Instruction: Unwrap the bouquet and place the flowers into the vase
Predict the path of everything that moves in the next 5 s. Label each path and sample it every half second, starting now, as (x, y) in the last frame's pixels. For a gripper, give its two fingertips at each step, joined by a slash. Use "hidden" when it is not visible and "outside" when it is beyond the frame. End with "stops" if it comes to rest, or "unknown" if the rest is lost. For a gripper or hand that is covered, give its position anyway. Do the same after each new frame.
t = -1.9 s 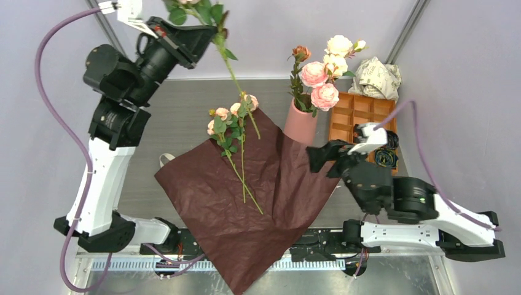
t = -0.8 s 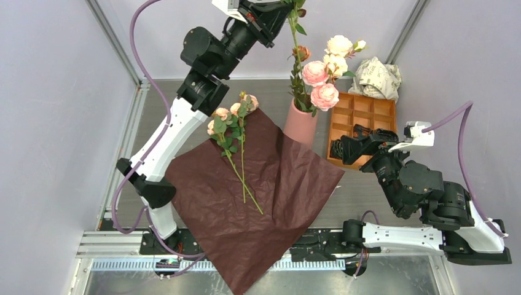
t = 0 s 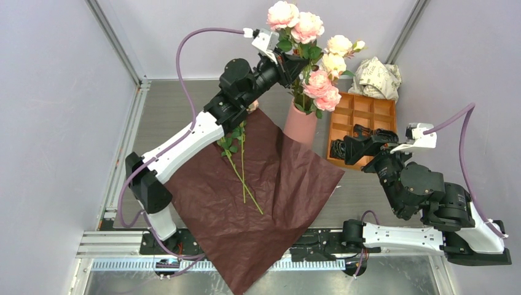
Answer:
pink rose stem: (296, 46) (284, 46) (276, 53) (276, 65) (274, 68) (274, 68) (274, 68) (274, 68) (274, 68) (291, 66) (274, 77)
peach rose stem: (230, 152) (230, 152) (230, 152) (230, 152) (230, 152) (230, 152) (230, 152) (230, 151) (230, 149) (227, 114) (236, 80)
robot's left gripper: (306, 58)/(307, 58) (294, 58)/(309, 65) (274, 50)/(294, 59) (257, 60)/(277, 67) (149, 99)/(165, 94) (109, 130)/(126, 121) (110, 135)/(128, 126) (122, 135)/(142, 127) (124, 140)/(143, 133) (118, 146)/(137, 138) (120, 147)/(138, 139)
robot's right gripper: (343, 135)/(371, 137) (340, 137)/(368, 138) (331, 138)/(359, 138) (319, 137)/(348, 136) (236, 141)/(265, 129) (205, 164)/(225, 153) (216, 153)/(232, 147) (222, 155)/(231, 152) (226, 153)/(227, 153) (222, 121)/(223, 121) (232, 99)/(233, 99)

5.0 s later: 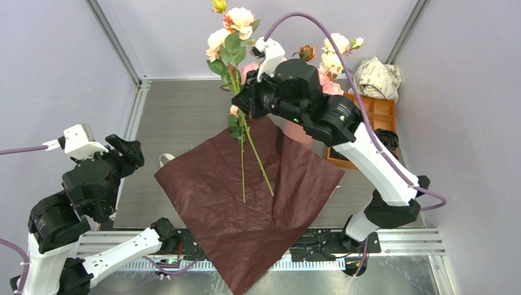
peach rose stem: (237, 77) (291, 54) (311, 34) (313, 35) (316, 37) (317, 37) (317, 36) (317, 39) (314, 51) (322, 65) (303, 82)
robot's left gripper: (120, 147)/(138, 140) (131, 145)/(148, 139) (152, 140)/(168, 136) (158, 138)/(175, 134) (159, 137)/(175, 134) (160, 137)/(176, 134) (161, 137)/(177, 134) (163, 137)/(179, 134) (167, 137)/(183, 134) (172, 138)/(187, 135) (174, 138)/(190, 135)
robot's right gripper: (234, 99)/(235, 98) (280, 75)/(281, 74) (300, 42)/(301, 41) (306, 38)/(308, 38) (308, 44)/(310, 44) (308, 36)/(310, 36) (308, 34)/(309, 34) (304, 44)/(305, 44) (299, 71)/(300, 71) (304, 83)/(305, 83) (290, 105)/(306, 103)

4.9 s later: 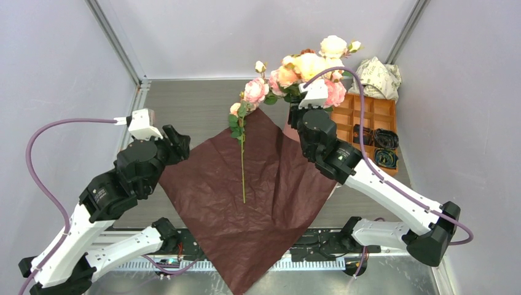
peach rose stem: (243, 139) (243, 139) (243, 139) (243, 139) (243, 139) (243, 139) (243, 139) (240, 139) (226, 112) (208, 98) (236, 91)
robot's left gripper: (174, 138)/(189, 135) (182, 137)/(198, 135) (203, 136)/(221, 135) (230, 118)/(246, 116) (232, 118)/(247, 117) (235, 124)/(247, 123) (239, 124)/(242, 124) (239, 124)/(239, 124) (225, 101)/(225, 101) (203, 85)/(203, 85) (205, 93)/(205, 93)
robot's right gripper: (293, 102)/(305, 101) (292, 114)/(312, 112) (310, 130)/(332, 126) (364, 152)/(379, 144) (369, 154)/(387, 149) (360, 153)/(379, 149) (359, 153)/(379, 148) (359, 152)/(379, 148) (357, 152)/(377, 149) (355, 153)/(374, 151) (356, 153)/(373, 152)

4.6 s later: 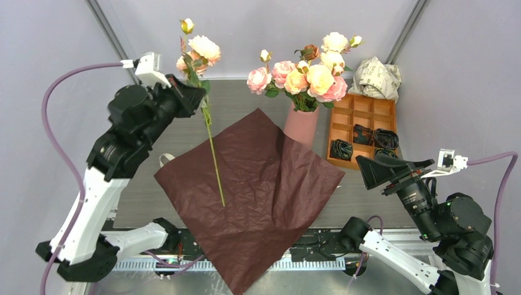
peach rose stem: (203, 96) (248, 89) (294, 82) (374, 104) (390, 106) (380, 91) (358, 78) (346, 75) (344, 73) (345, 79) (339, 87)
robot's left gripper: (203, 88)/(203, 88) (216, 90)/(216, 90) (294, 84)/(294, 84) (361, 103)/(361, 103) (379, 103)/(379, 103) (374, 86)/(374, 86) (346, 69)/(346, 69) (337, 76)/(337, 76) (335, 64)/(335, 64) (336, 67)/(336, 67) (334, 87)/(334, 87)
robot's right gripper: (356, 153)/(374, 151) (356, 153)/(373, 152) (362, 154)/(380, 155) (366, 154)/(386, 156) (364, 155)/(385, 156) (364, 154)/(385, 155) (361, 153)/(382, 154) (360, 153)/(382, 154) (358, 152)/(380, 153) (355, 151)/(378, 151) (353, 150)/(376, 150)

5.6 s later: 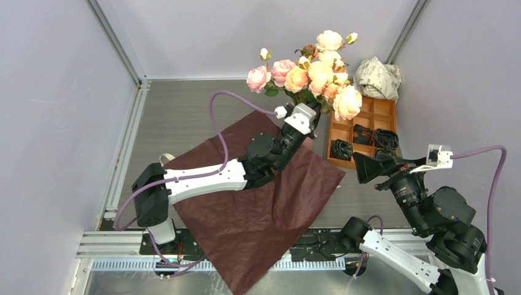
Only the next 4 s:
robot's left gripper: (324, 99)/(324, 99) (317, 100)/(317, 100) (316, 104)/(318, 104) (306, 114)/(318, 119) (299, 123)/(312, 129) (266, 146)/(278, 150) (217, 152)/(226, 152) (201, 155)/(209, 155) (203, 156)/(212, 156)
robot's right gripper: (353, 150)/(376, 150) (353, 150)/(376, 150) (352, 150)/(375, 151) (352, 151)/(375, 151) (351, 151)/(374, 152) (368, 141)/(391, 152) (372, 138)/(395, 153) (380, 141)/(401, 158) (388, 144)/(407, 162)

